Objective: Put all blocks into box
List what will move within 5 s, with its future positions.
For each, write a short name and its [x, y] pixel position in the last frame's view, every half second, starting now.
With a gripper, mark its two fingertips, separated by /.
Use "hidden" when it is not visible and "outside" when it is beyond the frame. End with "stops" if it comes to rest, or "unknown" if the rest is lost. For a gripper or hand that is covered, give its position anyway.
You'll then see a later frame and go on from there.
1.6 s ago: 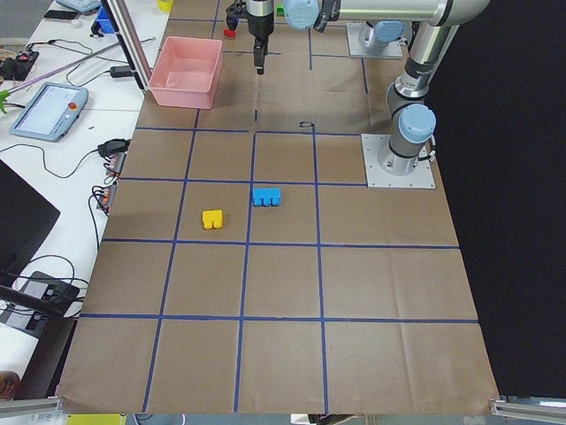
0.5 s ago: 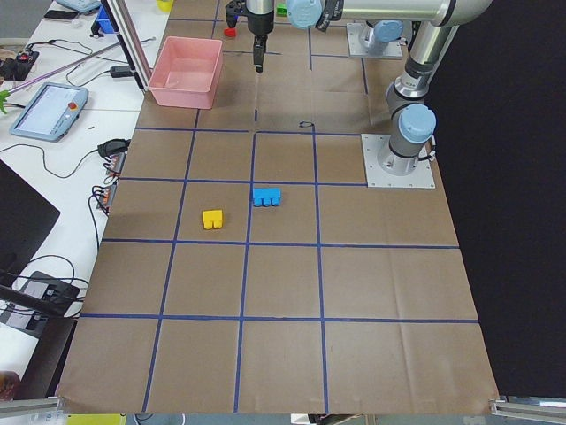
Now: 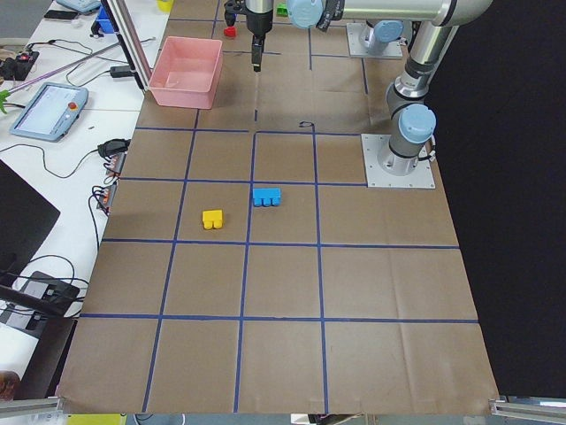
robot's left gripper: [257, 71]/[260, 54] [252, 85]/[251, 66] [255, 118]/[249, 97] [270, 150]/[263, 127] [281, 162]/[279, 139] [283, 180]/[280, 158] [284, 201]/[279, 180] [278, 200]/[275, 179] [271, 206]/[269, 185] stops
robot's right gripper: outside outside outside outside outside outside outside outside [279, 6]/outside [284, 10]/[286, 1] [285, 12]/[288, 3]

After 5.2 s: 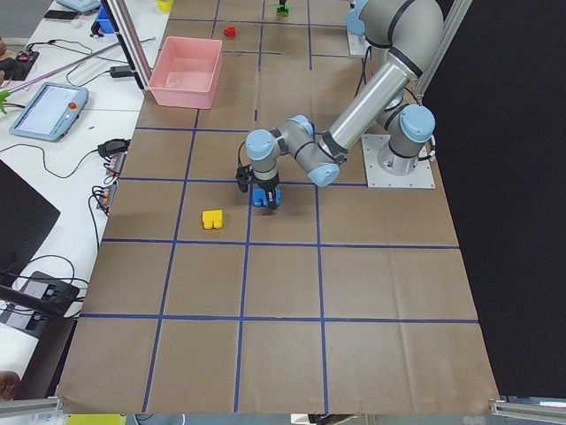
blue block: [266, 197] [264, 196] [262, 195] [229, 158] [193, 117] [185, 103] [184, 95] [183, 88] stops
green block: [282, 10] [282, 10] [282, 10] [280, 6] [278, 2] hidden hidden hidden hidden hidden [211, 5]
robot's left gripper: [274, 208]/[271, 190] [273, 206]/[272, 192] [263, 201]/[262, 187] [235, 179]/[235, 164] [198, 127]/[198, 113] [179, 87]/[180, 74] [178, 75]/[180, 63] [184, 82]/[185, 70] [187, 69]/[188, 52] [181, 84]/[181, 66] [177, 138]/[177, 117]
robot's right gripper: [285, 12]/[287, 3] [285, 13]/[287, 4] [285, 13]/[287, 6] [285, 12]/[286, 6] [281, 5]/outside outside outside outside outside outside [217, 3]/outside

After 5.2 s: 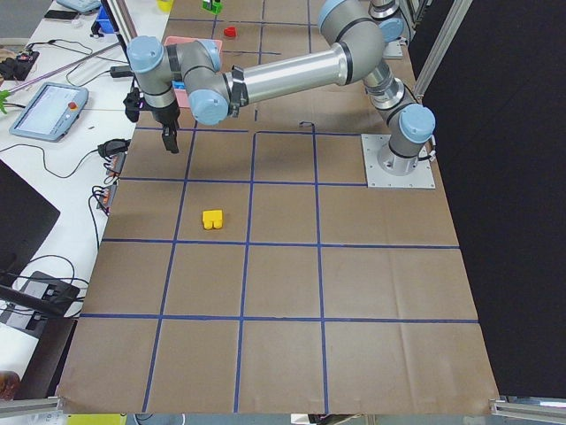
yellow block: [212, 219] [212, 219] [212, 219] [212, 219] [212, 219] [212, 219] [208, 210] [199, 189] [186, 141] [183, 83] [184, 66]
green block: [211, 5] [205, 28] [198, 51] [197, 67] [200, 77] stops
robot's left gripper: [176, 163]/[176, 141] [189, 214]/[188, 190] [206, 222]/[205, 199] [212, 231]/[211, 208] [216, 230]/[215, 210] [216, 229]/[215, 213] [214, 230]/[214, 215] [201, 200]/[202, 185] [184, 142]/[187, 128] [183, 91]/[184, 78] [189, 70]/[189, 57]
robot's right gripper: [208, 15]/[215, 12] [203, 49]/[210, 45] [198, 64]/[205, 60] [194, 64]/[204, 59] [193, 50]/[204, 44] [207, 15]/[213, 6] outside outside [235, 11]/[238, 1] [234, 29]/[236, 19] [234, 35]/[236, 25]

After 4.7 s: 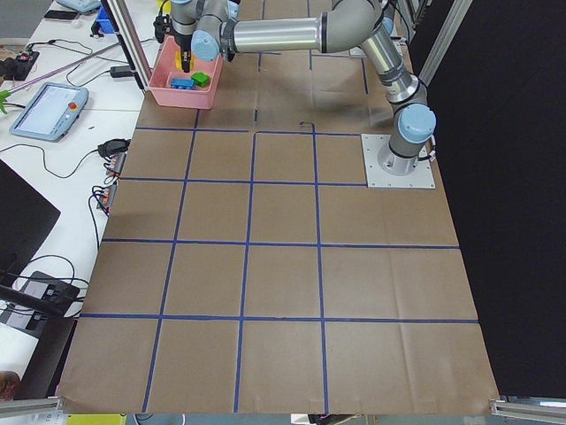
yellow block: [184, 60] [184, 71] [185, 81] hidden hidden hidden hidden hidden hidden hidden hidden
red block: hidden hidden hidden hidden hidden hidden hidden [188, 49] [188, 64] [187, 69] [187, 68]
robot's left gripper: [187, 74]/[187, 62] [189, 76]/[189, 64] [184, 82]/[185, 69] [181, 73]/[181, 55] [179, 75]/[182, 57] [214, 84]/[217, 66] [248, 80]/[251, 62] [255, 73]/[258, 56] stops
robot's right gripper: [233, 32]/[235, 22] [236, 36]/[237, 27] [236, 36]/[237, 30] [236, 33]/[237, 29] [233, 15]/[234, 11] [228, 5]/[230, 2] [208, 31]/[212, 30] [192, 52]/[197, 51] [189, 51]/[199, 49] [196, 32]/[205, 27] outside

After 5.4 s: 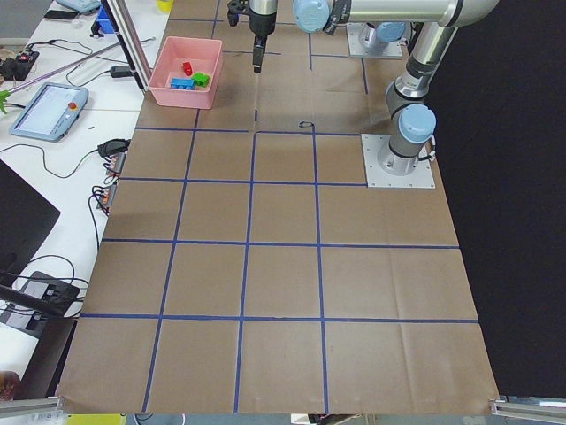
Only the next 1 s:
robot's right gripper: outside [281, 2]/outside [280, 3]/outside

